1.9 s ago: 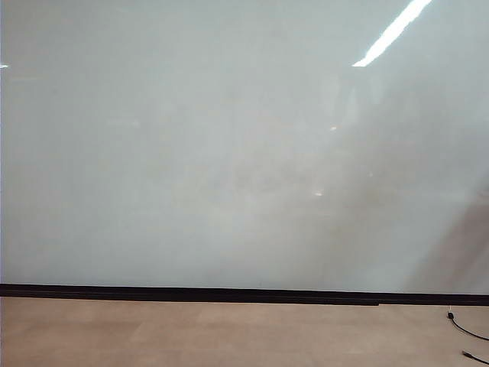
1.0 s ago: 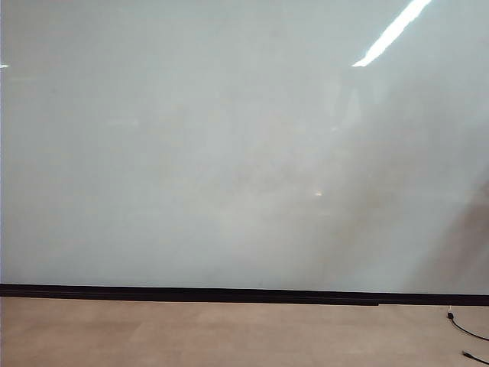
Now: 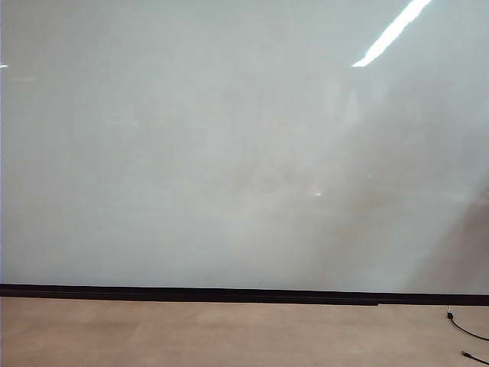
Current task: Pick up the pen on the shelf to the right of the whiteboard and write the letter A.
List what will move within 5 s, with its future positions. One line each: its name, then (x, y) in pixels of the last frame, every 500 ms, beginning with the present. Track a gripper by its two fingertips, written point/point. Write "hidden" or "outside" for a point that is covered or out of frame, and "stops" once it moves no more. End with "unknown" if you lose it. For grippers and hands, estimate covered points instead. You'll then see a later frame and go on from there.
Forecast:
white marker pen with black tip: hidden hidden hidden hidden hidden hidden hidden hidden hidden (406, 121) (280, 111)
robot's right gripper: outside outside outside outside outside outside outside outside outside (390, 96)/(396, 95) (281, 96)/(286, 95)

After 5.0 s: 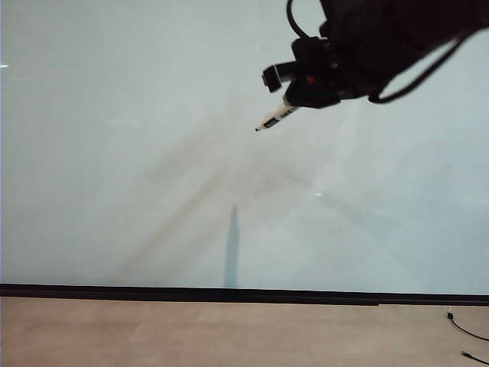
white marker pen with black tip: (283, 112) (254, 107) (243, 105) (243, 101) (261, 55) (249, 30) (268, 36) (267, 36) (270, 46) (274, 59) (292, 94)
robot's right gripper: (284, 99)/(289, 98) (254, 87)/(258, 86) (245, 93)/(248, 92) (246, 91)/(250, 90) (266, 38)/(270, 37) (274, 16)/(278, 15) (275, 24)/(280, 25) (271, 27)/(276, 29) (277, 39)/(282, 40) (282, 59)/(287, 60) (299, 89)/(304, 90)

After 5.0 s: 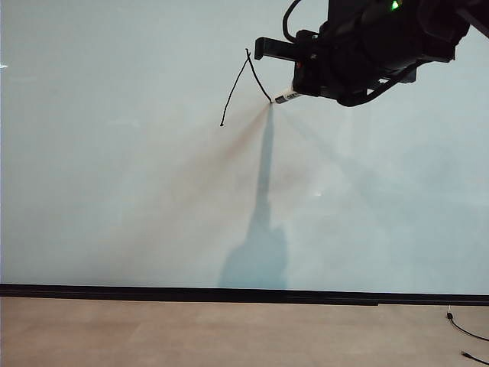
white marker pen with black tip: (292, 93) (298, 108) (277, 93) (251, 73) (252, 78) (277, 54) (277, 27) (329, 57) (361, 78) (428, 79) (465, 92)
robot's right gripper: (298, 88)/(303, 89) (304, 104)/(309, 104) (277, 81)/(282, 82) (253, 63)/(258, 64) (257, 70)/(262, 70) (293, 55)/(298, 55) (288, 5)/(294, 5) (363, 35)/(368, 35) (387, 64)/(392, 64) (458, 69)/(463, 68) outside

